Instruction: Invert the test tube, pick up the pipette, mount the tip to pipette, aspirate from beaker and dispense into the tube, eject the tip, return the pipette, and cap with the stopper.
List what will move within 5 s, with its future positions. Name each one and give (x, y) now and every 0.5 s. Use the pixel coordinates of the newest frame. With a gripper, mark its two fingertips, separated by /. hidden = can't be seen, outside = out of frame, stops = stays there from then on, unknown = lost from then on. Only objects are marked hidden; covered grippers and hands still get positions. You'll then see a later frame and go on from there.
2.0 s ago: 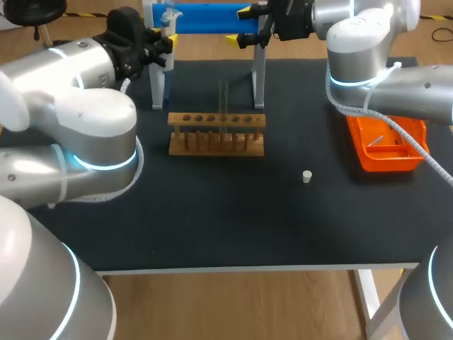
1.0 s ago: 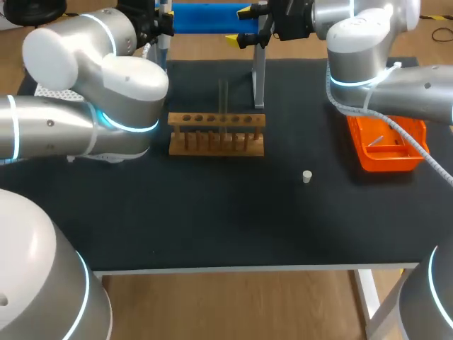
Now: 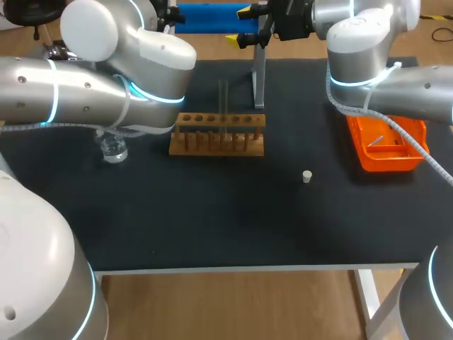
white and grey pipette: (169, 25) (175, 27) (178, 30) (179, 34) (180, 37) hidden (179, 40) stops
robot's left gripper: (166, 7)/(175, 9) (169, 10)/(177, 12) (170, 15)/(178, 16) (172, 21)/(181, 22) (165, 22)/(189, 25) (168, 11)/(201, 16) (178, 16)/(210, 28) (185, 30)/(211, 50) (200, 46)/(214, 69) (216, 62)/(223, 85) (221, 71)/(229, 94)

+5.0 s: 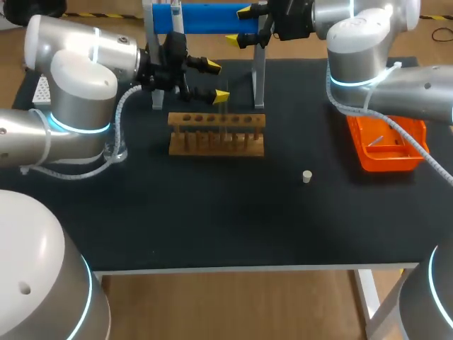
robot's left gripper: (221, 71)/(229, 94) (229, 77)/(235, 100) (231, 82)/(237, 105) (234, 85)/(239, 108) stops
robot's right gripper: (225, 39)/(235, 17) (225, 39)/(235, 17) (225, 39)/(235, 17) (225, 39)/(235, 17) (225, 39)/(235, 17) (225, 39)/(235, 17) (227, 42)/(237, 20) (269, 77)/(278, 53) (311, 126)/(319, 102) (324, 160)/(334, 136) (318, 172)/(328, 148)

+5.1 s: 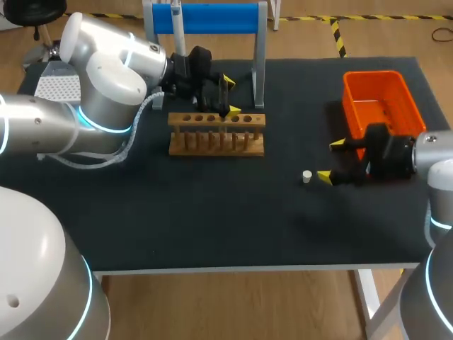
small white stopper: (306, 176) (306, 176) (306, 176) (306, 176) (306, 176) (306, 176) (306, 176) (306, 176) (306, 173) (303, 162) (296, 132)
robot's right gripper: (316, 174)/(327, 150) (308, 186)/(318, 160) (302, 185)/(314, 161) (300, 181)/(308, 165) (299, 179)/(305, 168) (299, 179)/(304, 168) (298, 179)/(303, 169) (298, 178)/(302, 170) (299, 176)/(301, 171) (296, 166)/(298, 161) (290, 134)/(292, 129)

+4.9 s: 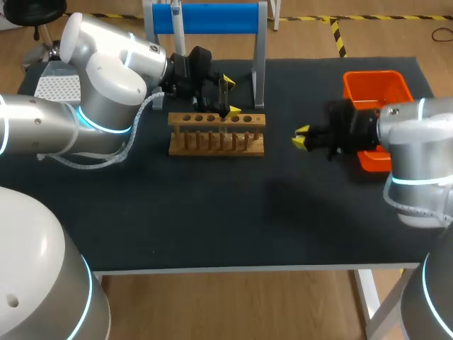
small white stopper: (299, 140) (281, 104) (277, 101) (277, 101) (269, 89) (249, 74) (234, 68) (226, 68) (224, 71) stops
robot's right gripper: (292, 142)/(294, 137) (273, 107)/(274, 102) (269, 104)/(270, 99) (269, 104)/(270, 99) (261, 93)/(262, 88) (242, 78)/(242, 73) (226, 73)/(226, 68) (219, 73)/(219, 68) (217, 76)/(217, 71) stops

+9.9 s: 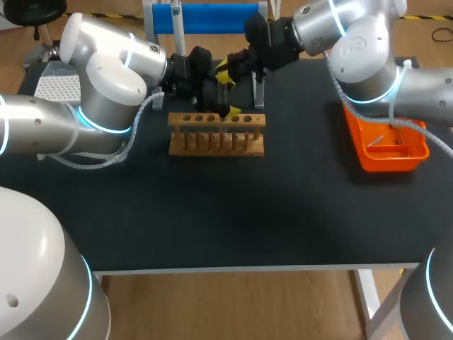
robot's right gripper: (215, 79)/(215, 74) (214, 79)/(214, 74) (215, 79)/(215, 74) (214, 77)/(214, 72) (214, 79)/(214, 74) (214, 82)/(214, 77) (216, 90)/(216, 78) (225, 91)/(226, 65) (229, 78)/(228, 71) (224, 72)/(224, 72) (218, 72)/(218, 72)

